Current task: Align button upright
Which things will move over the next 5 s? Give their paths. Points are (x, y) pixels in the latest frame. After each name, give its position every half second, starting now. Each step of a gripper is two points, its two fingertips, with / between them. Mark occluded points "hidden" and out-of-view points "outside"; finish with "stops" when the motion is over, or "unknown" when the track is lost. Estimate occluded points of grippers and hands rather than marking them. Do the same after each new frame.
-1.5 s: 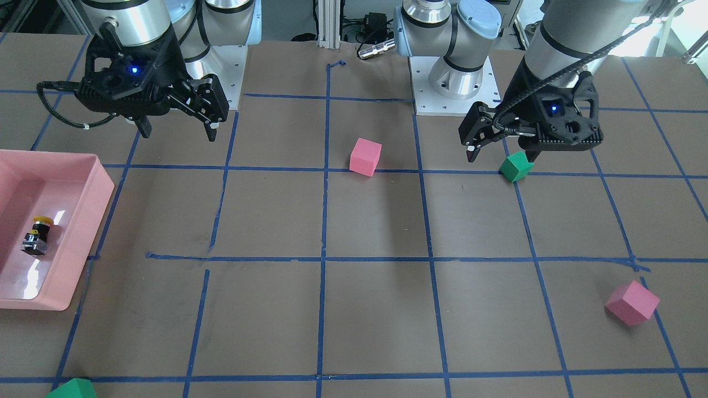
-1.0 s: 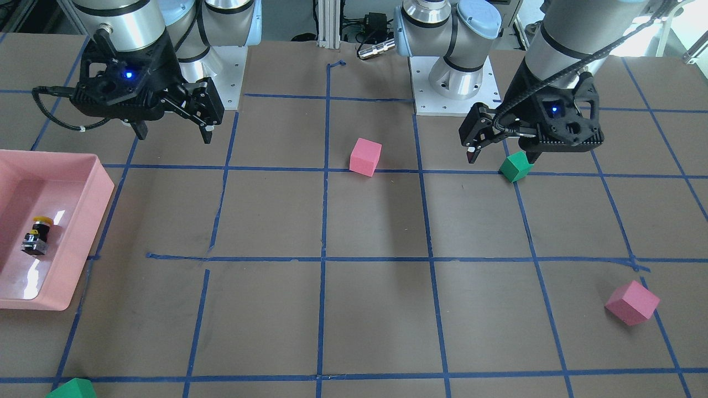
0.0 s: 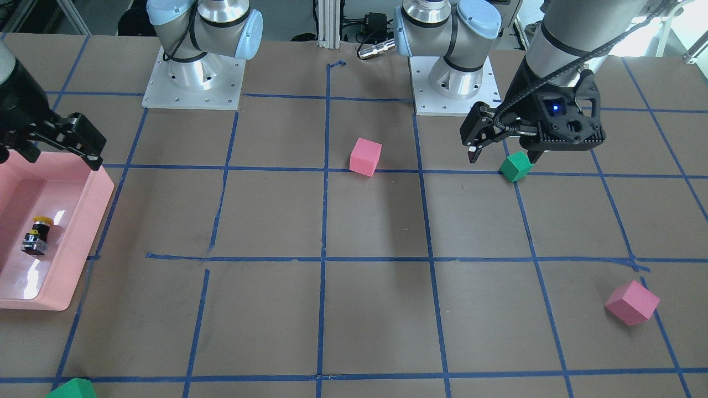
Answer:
robot's right gripper: (100, 167)/(43, 160) (18, 196)/outside (22, 218)/outside (40, 229)/outside (41, 232)/(0, 228) (42, 232)/(1, 229) (49, 235)/(9, 233) (55, 238)/(16, 237) (64, 236)/(26, 237) (68, 236)/(32, 237) (59, 238)/(44, 238)

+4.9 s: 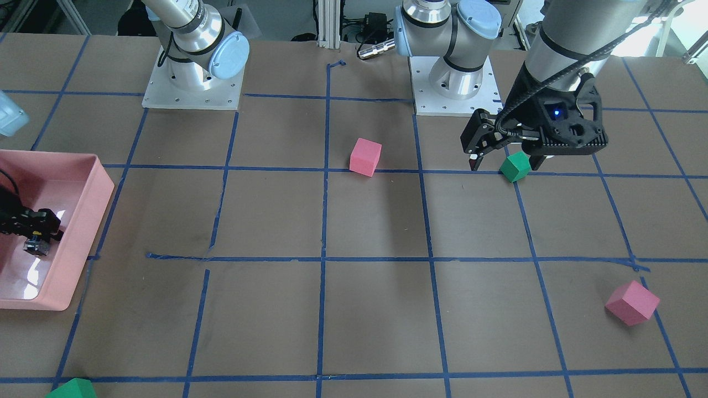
black push button with yellow cap: (39, 237) (25, 229) (12, 221) (32, 222) (139, 244) (247, 266) (315, 272) (335, 269) stops
robot's right gripper: (61, 238)/(43, 238) (50, 234)/(36, 235) (13, 224)/outside (56, 232)/(37, 232) (198, 247)/(181, 248) (293, 266)/(277, 267) (338, 266)/(324, 267) (346, 266)/(332, 267) (348, 262)/(326, 264) (353, 259)/(319, 262) (346, 252)/(304, 259)

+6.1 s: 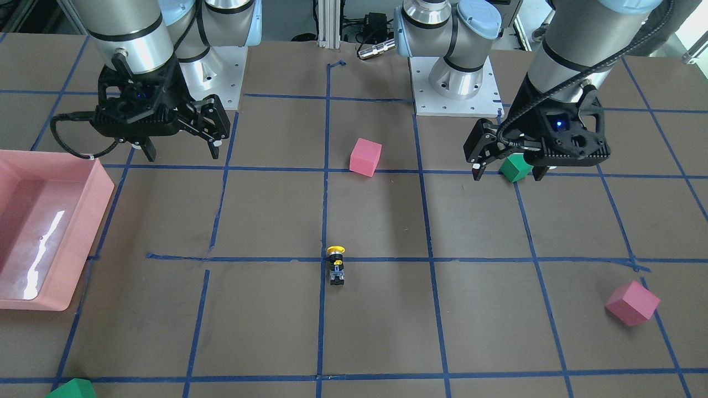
robot's left gripper: (533, 174)/(477, 175) (531, 183)/(475, 183) (496, 177)/(445, 177) (454, 184)/(406, 184) (398, 206)/(355, 204) (369, 215)/(328, 213) (362, 224)/(324, 224) (357, 236)/(321, 235) (348, 250)/(316, 248) (342, 253)/(322, 252) (340, 258)/(324, 257)
robot's right gripper: (216, 157)/(159, 160) (212, 149)/(154, 151) (208, 149)/(149, 151) stops

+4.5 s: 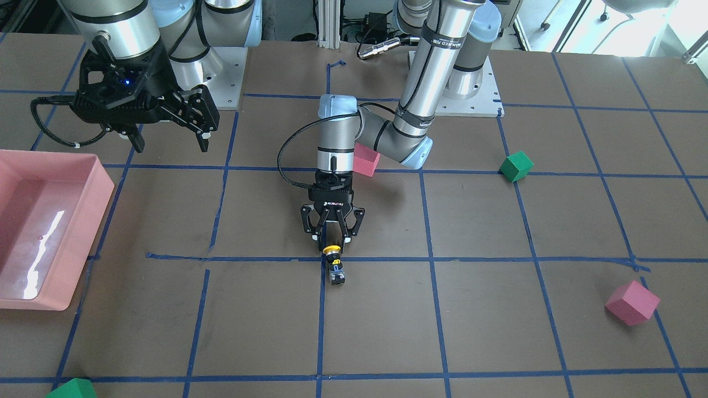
black push button with yellow cap: (334, 264) (337, 262) (339, 261) (342, 259) (332, 255) (322, 252) stops
robot's left gripper: (342, 253)/(322, 252) (340, 258)/(324, 257) (348, 258)/(330, 257) (338, 238)/(321, 239) (327, 232)/(313, 239) (323, 237)/(311, 245) (319, 238)/(307, 247) (330, 240)/(310, 254) (364, 239)/(329, 258) (383, 207)/(338, 216) (453, 188)/(398, 183)

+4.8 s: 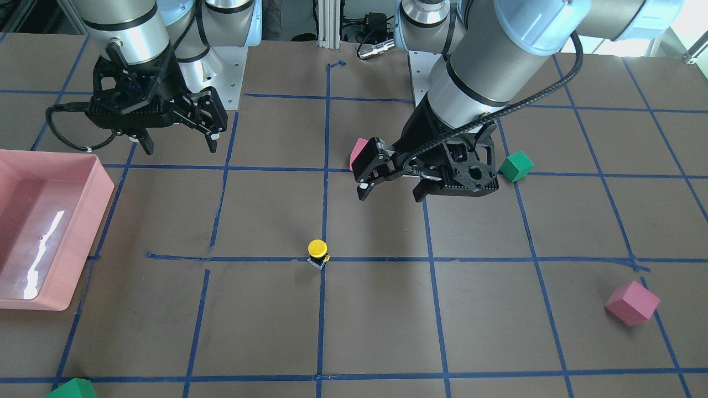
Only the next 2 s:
robot's left gripper: (413, 197)/(361, 196) (480, 172)/(425, 168) (496, 167)/(441, 164) (501, 183)/(445, 176) (504, 189)/(446, 182)

